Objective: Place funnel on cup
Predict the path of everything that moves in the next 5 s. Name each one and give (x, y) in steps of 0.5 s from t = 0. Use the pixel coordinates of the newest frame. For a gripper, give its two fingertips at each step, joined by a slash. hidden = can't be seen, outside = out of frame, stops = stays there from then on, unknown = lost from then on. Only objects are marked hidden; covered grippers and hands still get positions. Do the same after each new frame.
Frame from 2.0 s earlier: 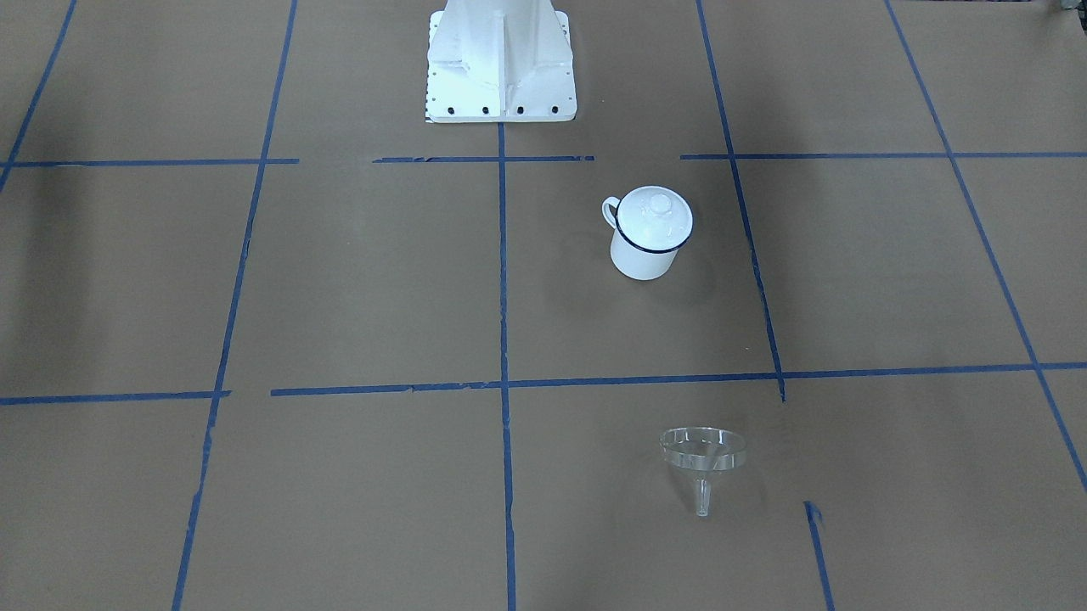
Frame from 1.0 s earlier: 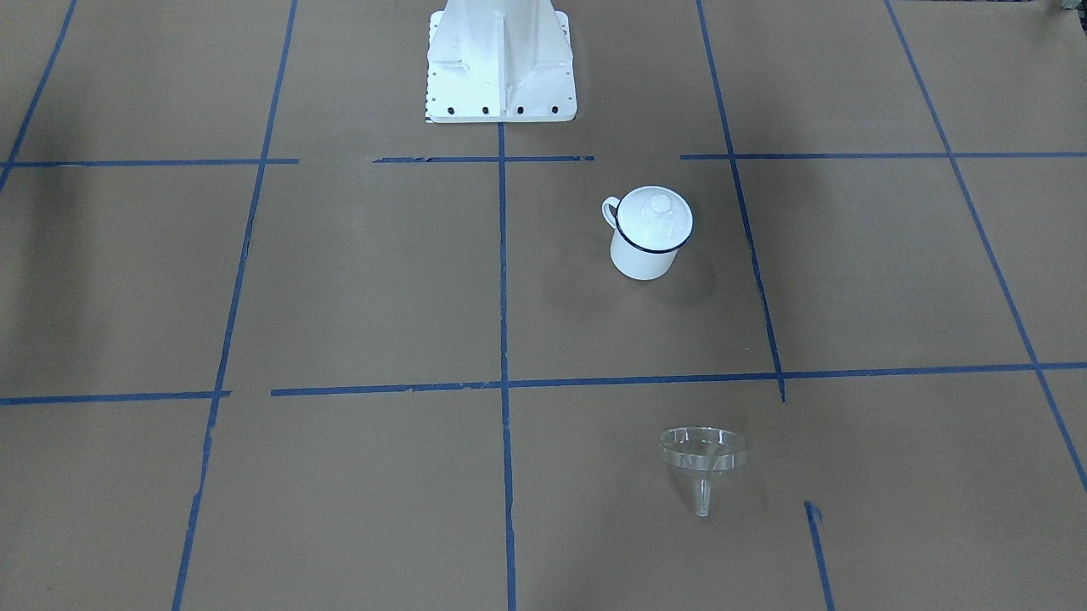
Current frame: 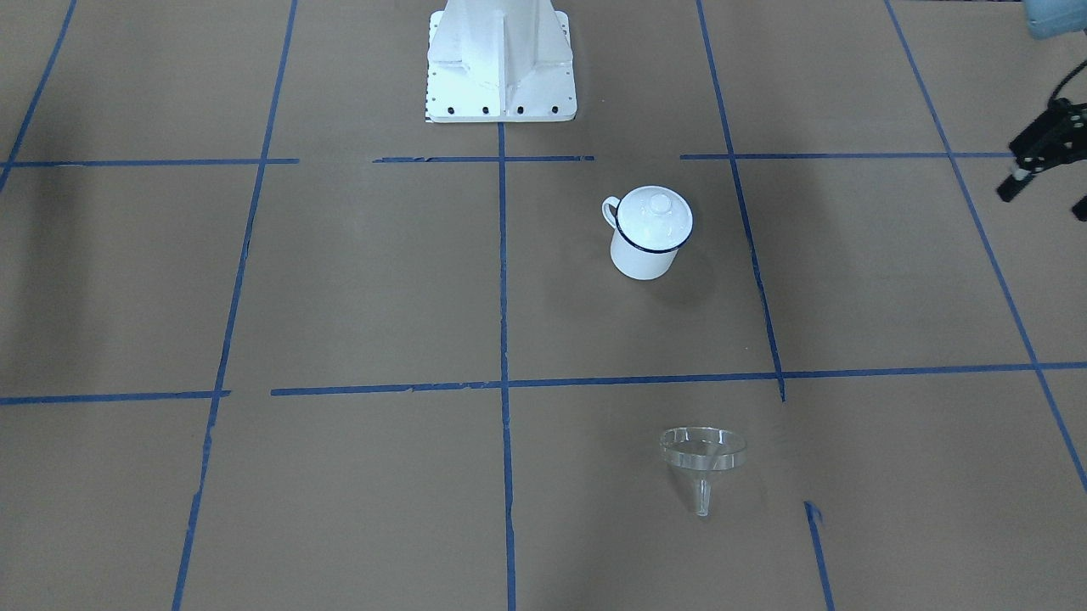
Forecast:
white round lid: (654, 216) (654, 216) (654, 216) (654, 216) (654, 216) (654, 216) (658, 211) (665, 201) (673, 191) (711, 175) (760, 160)
robot's left gripper: (1078, 218)/(1008, 200) (850, 200)/(791, 198) (722, 208)/(663, 221) (688, 204)/(634, 217) (683, 202)/(634, 214) (681, 206)/(642, 215) (679, 206)/(644, 214) (671, 204)/(643, 211) (672, 192)/(650, 196) (765, 130)/(739, 131) (771, 153)/(749, 154)

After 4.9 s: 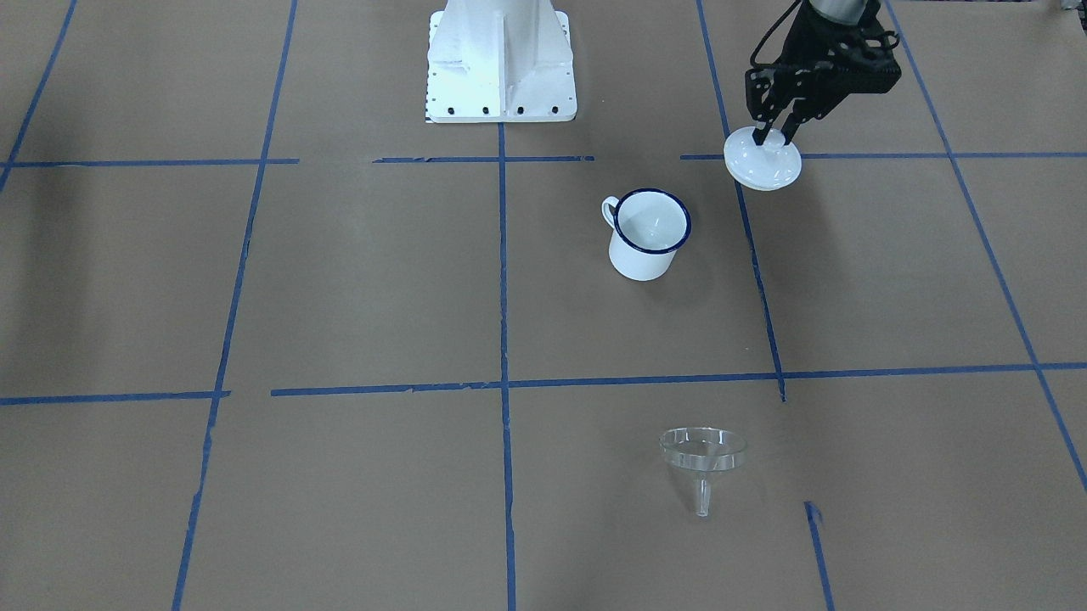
white round lid: (763, 158) (747, 176) (731, 194) (717, 210) stops
clear funnel: (703, 460) (703, 460) (703, 460) (703, 460) (703, 460) (703, 460) (703, 460) (703, 460) (702, 456) (693, 432) (684, 408)
robot's left gripper: (779, 146)/(756, 146) (741, 187)/(721, 188) (731, 199)/(712, 200) (733, 199)/(710, 201) (759, 190)/(709, 195) (739, 215)/(703, 230) (705, 317)/(695, 351) (708, 410)/(712, 448) (709, 446)/(714, 485) (710, 463)/(713, 487) (700, 470)/(700, 472)

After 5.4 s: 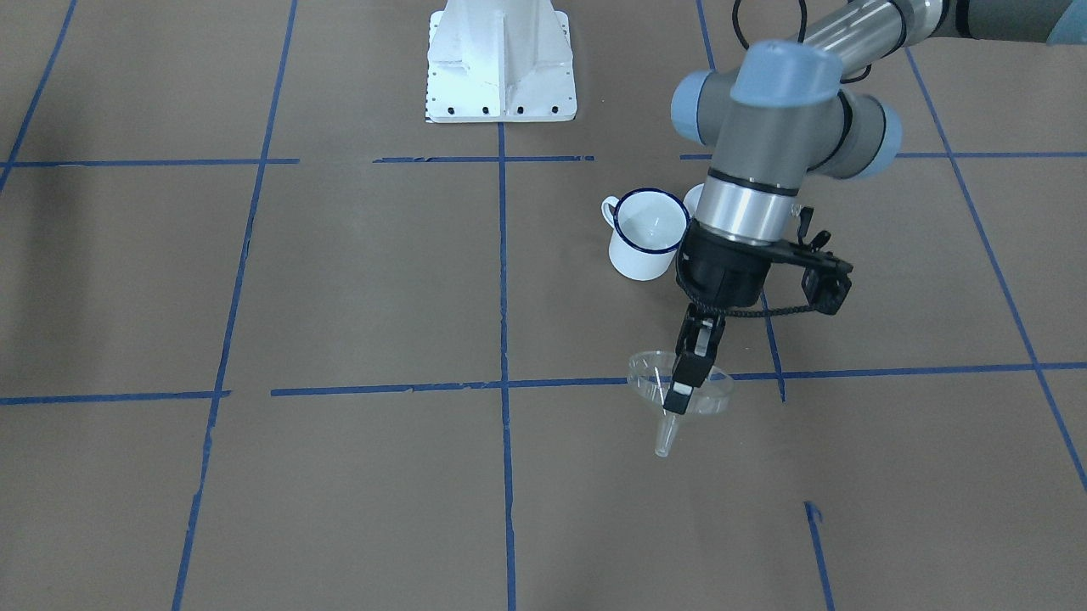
clear funnel: (678, 390) (691, 271) (694, 182) (673, 185) (660, 201) (655, 208) stops
robot's left gripper: (676, 410)/(676, 412) (669, 269)/(667, 270) (660, 192)/(658, 194) (639, 199)/(637, 200) (624, 224)/(622, 225) (628, 227)/(626, 228) (627, 228)/(624, 229) (629, 229)/(622, 232) (647, 215)/(606, 234) (737, 201)/(675, 206) (970, 216)/(898, 207)

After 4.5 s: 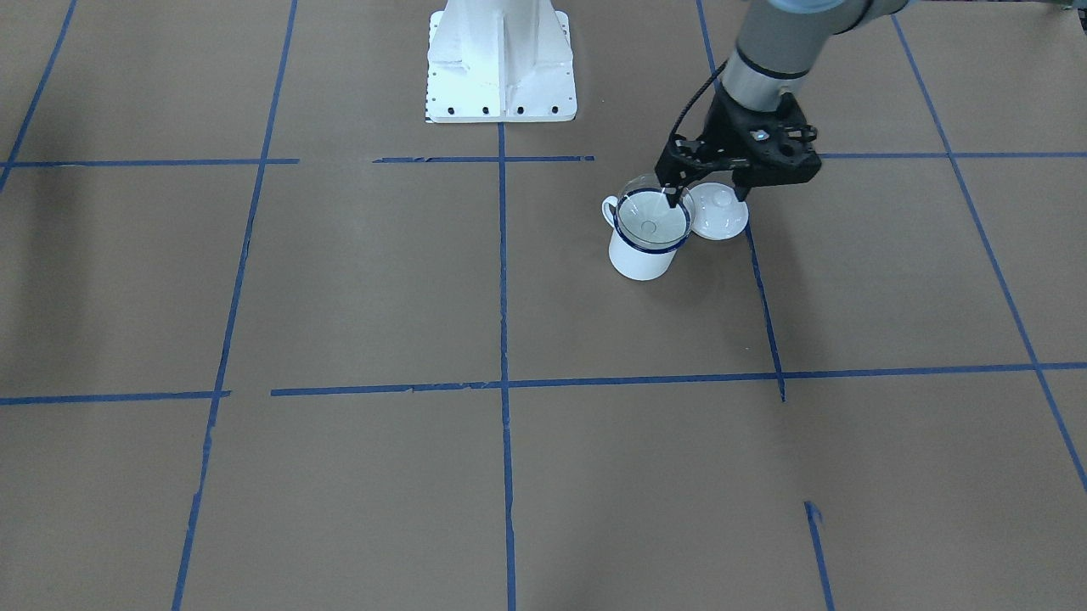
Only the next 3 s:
robot's left gripper: (736, 201)/(674, 206) (968, 216)/(896, 208) outside outside outside outside outside

